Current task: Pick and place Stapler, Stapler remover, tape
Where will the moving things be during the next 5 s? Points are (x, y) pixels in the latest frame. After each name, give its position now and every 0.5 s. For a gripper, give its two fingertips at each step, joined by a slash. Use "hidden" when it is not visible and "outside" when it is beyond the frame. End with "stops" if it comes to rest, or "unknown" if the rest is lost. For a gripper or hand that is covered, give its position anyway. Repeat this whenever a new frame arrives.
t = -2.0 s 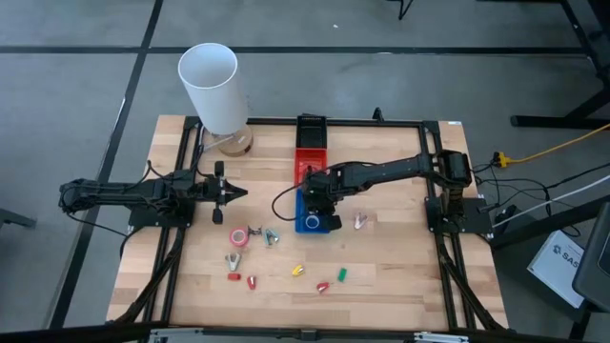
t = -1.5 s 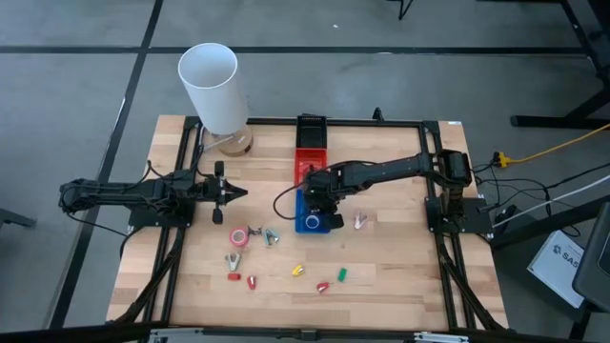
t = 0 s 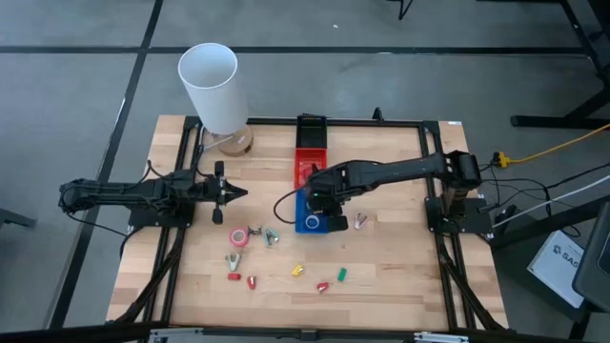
robot's right gripper: (324, 211)/(322, 203) (334, 222)/(332, 217) (378, 237)/(376, 232) (382, 239)/(380, 234) (384, 241)/(381, 236) (382, 210)/(381, 205) (382, 198)/(382, 192) stops

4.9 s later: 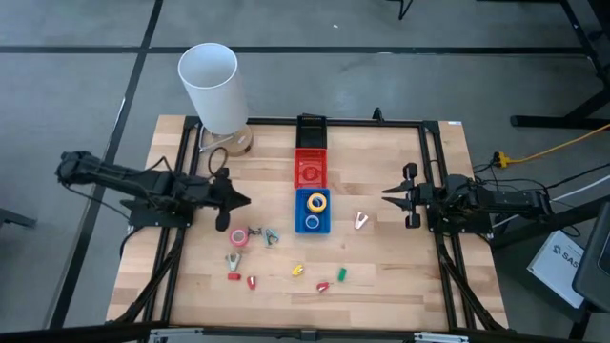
pink tape roll: (239, 236) hidden hidden hidden hidden hidden hidden hidden (269, 249) (280, 240) (296, 224)
robot's left gripper: (251, 201)/(251, 203) (260, 214)/(260, 219) (254, 253)/(253, 258) (249, 260)/(249, 265) (240, 246)/(240, 251) (241, 237)/(243, 243) (242, 235)/(245, 244) (245, 242)/(247, 247) (262, 254)/(262, 255) (286, 247)/(286, 250) (302, 230)/(302, 232)

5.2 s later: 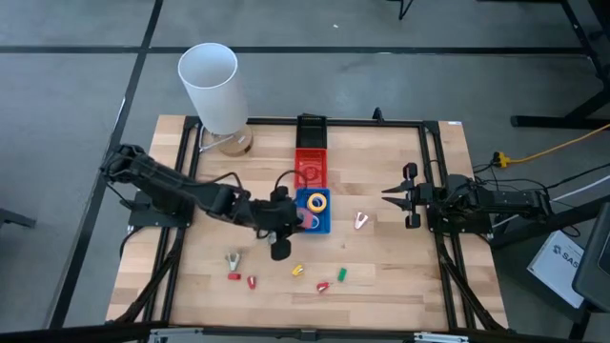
pink tape roll: (302, 218) (317, 218) (317, 216) (315, 215) (315, 216) (314, 218) (310, 221) stops
robot's left gripper: (307, 225)/(307, 227) (321, 225)/(321, 227) (321, 222)/(322, 224) (318, 221)/(319, 224) (318, 220)/(319, 224) (317, 221)/(318, 225) (312, 227)/(312, 231) (315, 223)/(315, 228) (312, 225)/(311, 230) (284, 245)/(286, 249) (258, 267)/(262, 270)

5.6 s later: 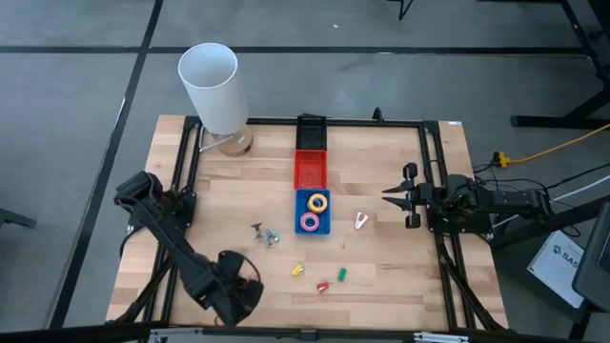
grey staple remover: hidden hidden hidden hidden hidden hidden hidden hidden (294, 199) (295, 183) (293, 175)
robot's left gripper: (234, 285)/(239, 287) (215, 284)/(228, 290) (221, 270)/(234, 274) (226, 264)/(239, 267) (232, 260)/(242, 263) (237, 258)/(242, 259) (241, 256)/(245, 257) (265, 232)/(269, 234) (289, 206)/(291, 209) (290, 188)/(292, 191) (289, 179)/(291, 182)

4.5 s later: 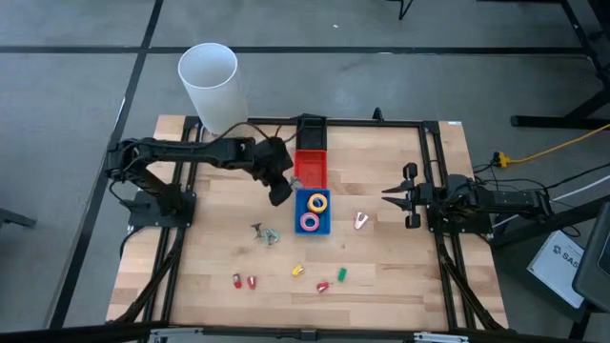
grey staple remover: (295, 183) (293, 175) (295, 159) (300, 152) (310, 155) (318, 157) hidden hidden hidden (309, 168) (309, 168)
robot's left gripper: (290, 188)/(292, 191) (289, 179)/(291, 182) (291, 162)/(293, 165) (298, 157)/(299, 160) (313, 158)/(314, 161) (312, 162)/(314, 166) (308, 163)/(310, 169) (306, 158)/(309, 167) (310, 149)/(313, 159) (302, 164)/(304, 176) (275, 207)/(276, 219)

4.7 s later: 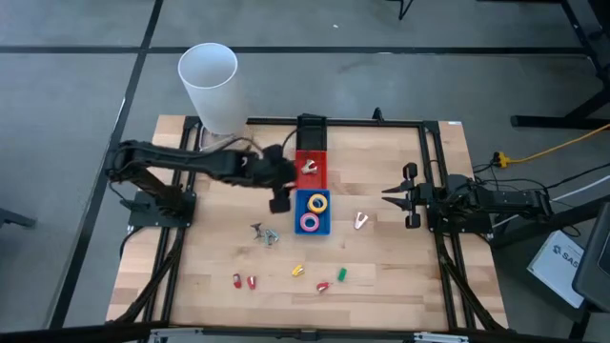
dark brown staple remover: (256, 230) (256, 230) (256, 230) (256, 230) (256, 230) (256, 230) (257, 231) (261, 234) (274, 230) (290, 204) (307, 171)
robot's left gripper: (293, 175)/(295, 187) (264, 226)/(263, 238) (253, 241)/(250, 252) (248, 225)/(247, 236) (250, 219)/(250, 229) (253, 220)/(251, 230) (255, 227)/(255, 231) (256, 236)/(256, 236) (273, 232)/(273, 232) (290, 204)/(290, 204) (301, 170)/(301, 170)

